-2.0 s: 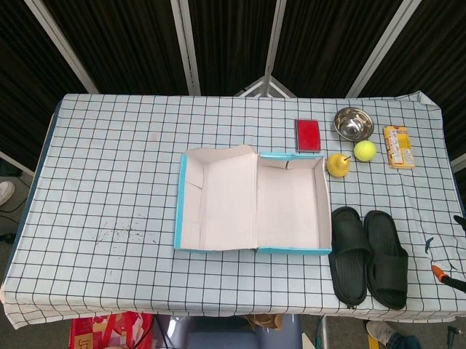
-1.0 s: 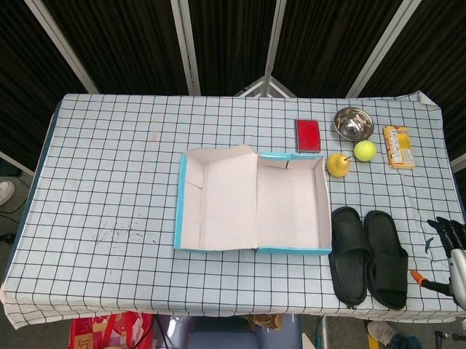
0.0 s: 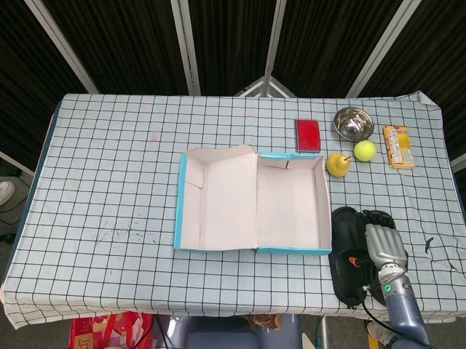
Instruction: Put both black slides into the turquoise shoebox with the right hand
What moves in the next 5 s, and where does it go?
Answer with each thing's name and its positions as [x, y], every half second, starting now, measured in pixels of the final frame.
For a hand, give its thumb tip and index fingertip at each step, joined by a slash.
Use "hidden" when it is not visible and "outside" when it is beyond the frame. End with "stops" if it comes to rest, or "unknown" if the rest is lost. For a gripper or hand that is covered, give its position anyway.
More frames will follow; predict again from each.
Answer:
black slide sandal: [349, 256] [349, 256] [345, 260] [347, 259] [363, 247] [374, 222] [325, 208] [295, 199] [289, 187] [290, 185] [287, 181]
five-fingered robot hand: [349, 258]/[355, 215] [346, 255]/[350, 215] [342, 253]/[346, 222] [344, 249]/[348, 221] [362, 237]/[366, 205] [372, 216]/[377, 182] [327, 201]/[337, 161] [298, 191]/[307, 156] [293, 182]/[303, 150] [295, 180]/[304, 149] [294, 179]/[301, 146]

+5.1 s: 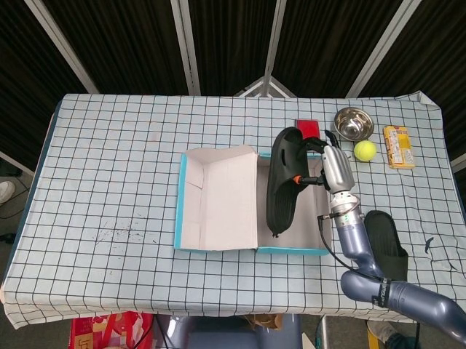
black slide sandal: [286, 180] [290, 187] [290, 191] [288, 195] [283, 198] [277, 200] [274, 202] [271, 206] [268, 209] stops
turquoise shoebox: [253, 201] [253, 201] [253, 201] [253, 201] [252, 202] [250, 204] [250, 205] [247, 207] [245, 209] stops
five-fingered robot hand: [293, 179]/[301, 145] [297, 189]/[304, 152] [296, 192]/[304, 156] [293, 196]/[301, 161] [288, 199]/[296, 165] [282, 201]/[291, 167] [279, 204]/[287, 169] [275, 206]/[282, 172] [272, 210]/[278, 176] [270, 212]/[273, 179] [271, 212]/[275, 179]

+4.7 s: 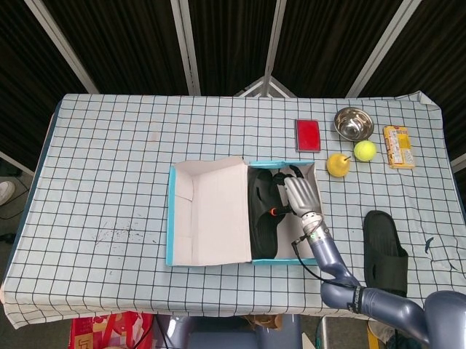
five-fingered robot hand: [270, 212]/[273, 179] [272, 212]/[276, 179] [272, 212]/[278, 180] [271, 213]/[277, 180] [269, 213]/[277, 180] [273, 214]/[278, 176] [276, 216]/[279, 173] [277, 217]/[279, 171] [285, 215]/[284, 166] [328, 214]/[331, 159] [386, 247]/[394, 188]

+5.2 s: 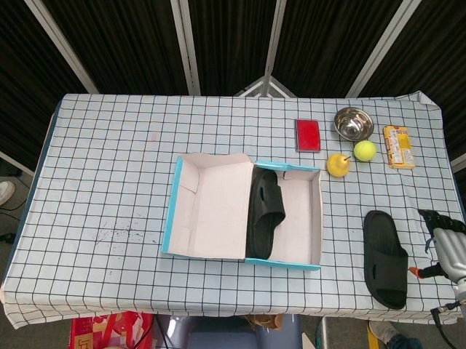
black slide sandal: [386, 260] [386, 260] [386, 260] [386, 260] [385, 259] [386, 257] [394, 232] [387, 185] [325, 186] [314, 202] [299, 211]
five-fingered robot hand: [409, 269]/[419, 211] [402, 288]/[412, 233] [394, 294]/[403, 244] [389, 295]/[398, 248] [389, 291]/[397, 250] [392, 284]/[401, 249] [397, 260]/[409, 225] [390, 217]/[407, 178] [330, 211]/[345, 174] [318, 220]/[335, 187] [302, 226]/[319, 197]

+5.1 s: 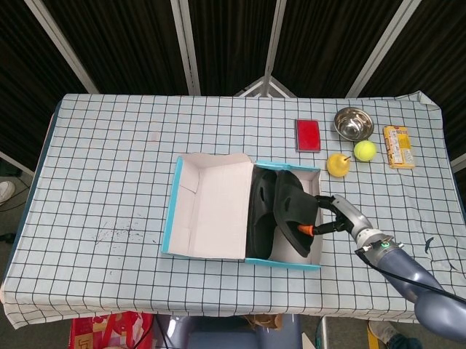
black slide sandal: [264, 213] [265, 212] [265, 211] [264, 212] [264, 212] [265, 212] [267, 212] [265, 214] [268, 213] [272, 212] [274, 211]
black slide sandal: [295, 212] [295, 202] [296, 203] [295, 208] [295, 211] [296, 214] [296, 215] [291, 215] [295, 214] [298, 213] [299, 212]
turquoise shoebox: [244, 211] [244, 210] [245, 209] [245, 209] [245, 209] [245, 209] [247, 209] [245, 212] [249, 211] [253, 210] [256, 209]
five-fingered robot hand: [299, 228]/[315, 198] [296, 217]/[314, 193] [296, 220]/[314, 196] [296, 222]/[314, 199] [296, 226]/[314, 202] [297, 230]/[314, 204] [298, 235]/[312, 205] [295, 239]/[307, 208] [300, 239]/[310, 208] [304, 240]/[312, 208] [304, 240]/[311, 209]

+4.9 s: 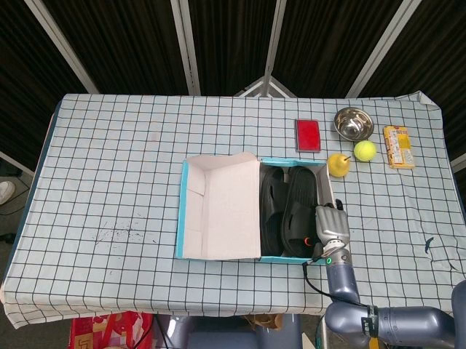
black slide sandal: [300, 212] [296, 213] [294, 215] [290, 215] [293, 215] stops
turquoise shoebox: [257, 209] [254, 208] [252, 210] [245, 210] stops
five-fingered robot hand: [305, 240]/[312, 209] [300, 242]/[307, 212] [299, 245]/[305, 213] [296, 249]/[301, 207] [300, 248]/[303, 201] [302, 246]/[304, 198] [302, 227]/[303, 190] [291, 212]/[295, 192] [285, 215]/[290, 199] [284, 216]/[288, 199] [287, 212]/[292, 191]

